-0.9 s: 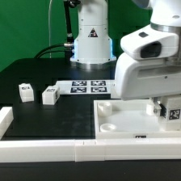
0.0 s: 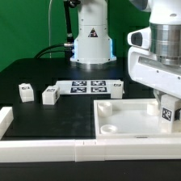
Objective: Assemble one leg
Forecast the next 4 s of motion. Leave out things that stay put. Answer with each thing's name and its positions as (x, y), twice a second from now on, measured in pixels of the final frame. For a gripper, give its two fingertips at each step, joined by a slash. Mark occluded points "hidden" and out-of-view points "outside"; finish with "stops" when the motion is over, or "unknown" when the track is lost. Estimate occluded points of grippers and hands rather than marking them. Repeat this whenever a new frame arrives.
white table leg: (171, 114) (171, 114) (171, 114) (171, 114) (171, 114) (170, 113) (155, 114) (151, 115) (151, 115)
white square tabletop: (137, 121) (137, 122) (137, 122) (137, 122) (137, 122) (136, 121) (126, 120) (124, 120) (123, 121)
gripper: (167, 113)/(179, 118) (160, 111)/outside (154, 116)/outside (157, 120)/outside (165, 118)/(176, 114) (162, 116)/(177, 116) (147, 115)/(162, 119) (139, 113)/(161, 121) (135, 112)/(166, 123)

